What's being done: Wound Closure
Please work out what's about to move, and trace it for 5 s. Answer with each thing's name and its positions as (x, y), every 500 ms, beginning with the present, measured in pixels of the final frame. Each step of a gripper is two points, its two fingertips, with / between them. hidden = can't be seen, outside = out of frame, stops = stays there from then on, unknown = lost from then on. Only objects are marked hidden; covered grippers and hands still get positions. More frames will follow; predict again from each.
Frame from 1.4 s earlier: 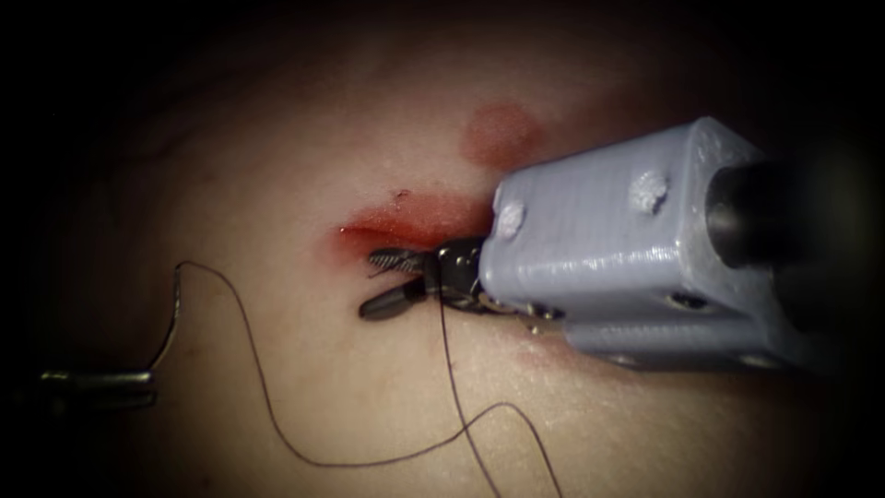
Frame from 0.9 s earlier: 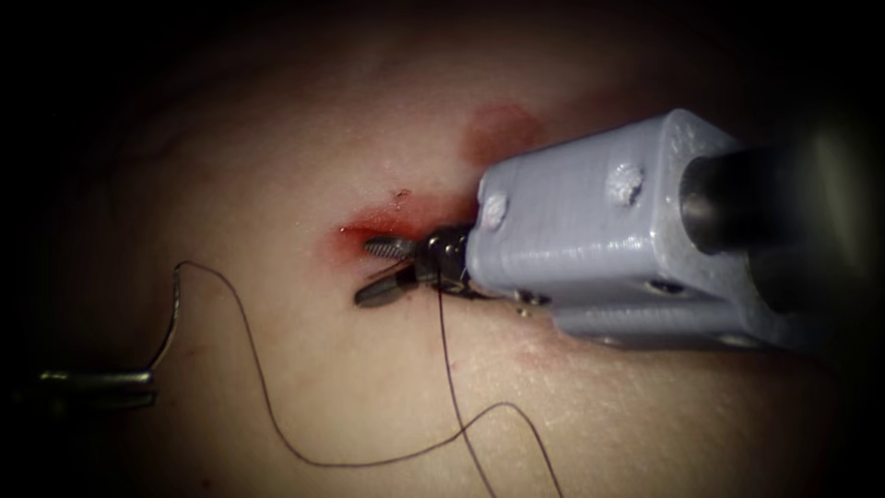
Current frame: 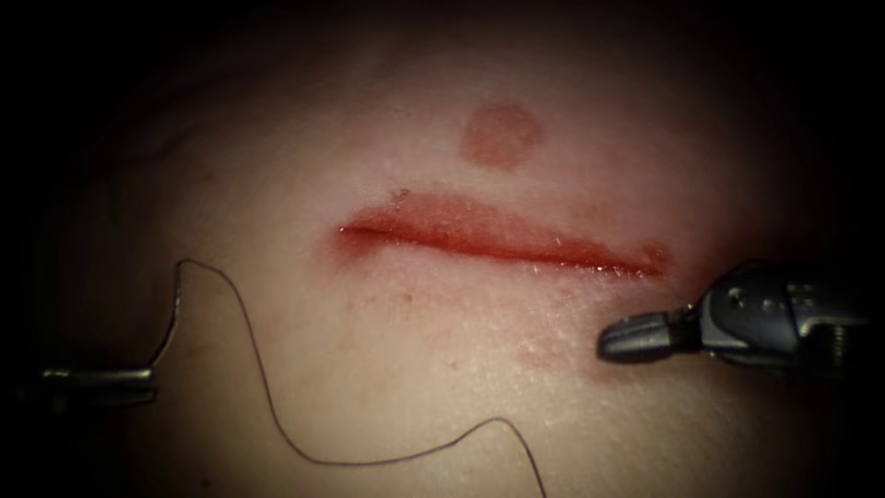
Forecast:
curved suture needle: (172, 322) (254, 284) (431, 353) (607, 423) (678, 451) stops
black suture thread: (348, 411) (396, 372) (426, 372) (457, 371) (469, 371) (469, 371) (469, 371) (468, 371) (466, 371) (463, 371) (458, 373)
left gripper: (152, 372)/(158, 394) (235, 343)/(239, 368) (274, 285)/(272, 346) (313, 227)/(305, 324) (338, 213)/(330, 313) (353, 230)/(350, 308) (358, 244)/(357, 310) (351, 250)/(348, 315) stops
right gripper: (600, 338)/(599, 353) (628, 234)/(615, 324) (615, 238)/(602, 336) (602, 243)/(588, 348) (588, 246)/(580, 351) (573, 249)/(577, 349) (563, 249)/(575, 346) stops

